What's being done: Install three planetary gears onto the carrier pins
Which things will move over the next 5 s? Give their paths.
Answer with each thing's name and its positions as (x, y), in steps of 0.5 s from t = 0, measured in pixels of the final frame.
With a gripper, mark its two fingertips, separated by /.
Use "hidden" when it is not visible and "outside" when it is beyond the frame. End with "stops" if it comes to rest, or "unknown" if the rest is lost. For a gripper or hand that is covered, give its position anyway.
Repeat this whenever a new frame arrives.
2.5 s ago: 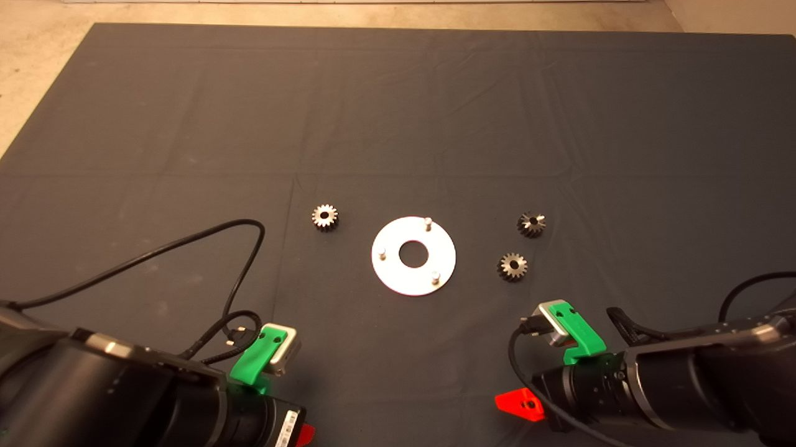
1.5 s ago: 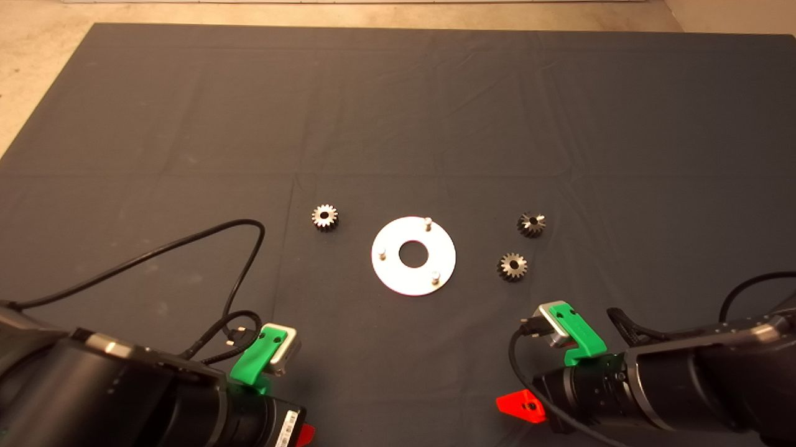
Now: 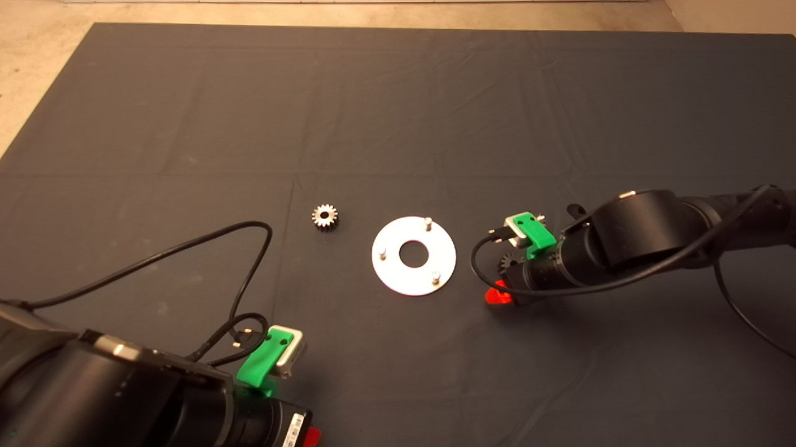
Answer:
small metal gear: (512, 267) (512, 267) (512, 267) (512, 267) (512, 267) (512, 267) (512, 267) (512, 267) (512, 267) (509, 265) (501, 252)
robot's right gripper: (493, 297)/(541, 282) (491, 289)/(537, 274) (492, 286)/(538, 272) (494, 279)/(540, 265) (499, 275)/(539, 264) (504, 272)/(538, 263) (504, 269)/(533, 261) (504, 269)/(528, 263) (506, 272)/(524, 267) (501, 268)/(518, 264) (494, 258)/(511, 253)

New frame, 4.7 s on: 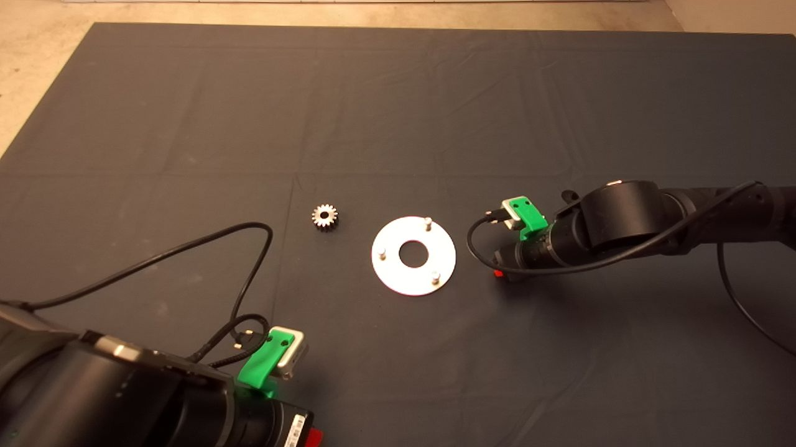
small metal gear: (507, 263) (493, 252) (460, 264) (457, 268) (441, 264) (430, 267) hidden hidden hidden hidden hidden
robot's left gripper: (276, 427)/(312, 438) (278, 428)/(314, 438) (297, 432)/(333, 446) (295, 431)/(331, 444) (295, 431)/(331, 444) (295, 431)/(331, 444) (295, 431)/(331, 444) (293, 431)/(329, 443) stops
robot's right gripper: (499, 268)/(516, 264) (494, 252)/(510, 247) (459, 272)/(475, 264) (454, 277)/(470, 268) (436, 270)/(453, 261) (427, 276)/(443, 267) (427, 281)/(443, 271) (428, 291)/(443, 280) (428, 285)/(443, 275) stops

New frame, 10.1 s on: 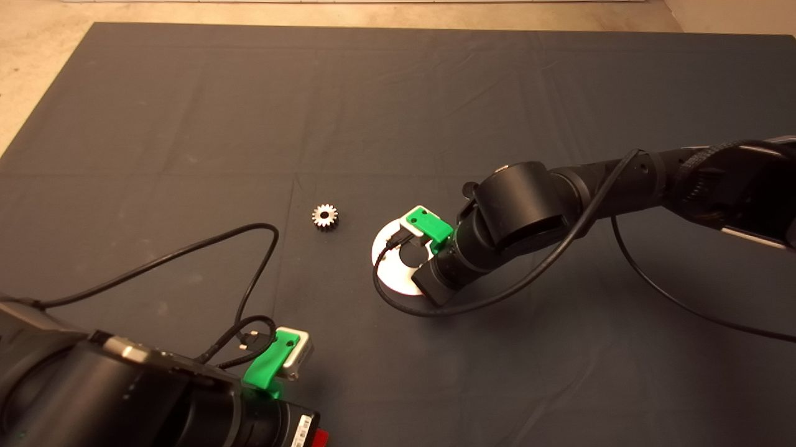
robot's right gripper: (427, 286)/(441, 274) (428, 286)/(442, 274) (430, 284)/(444, 272) (432, 281)/(446, 270) (437, 275)/(451, 263) stops

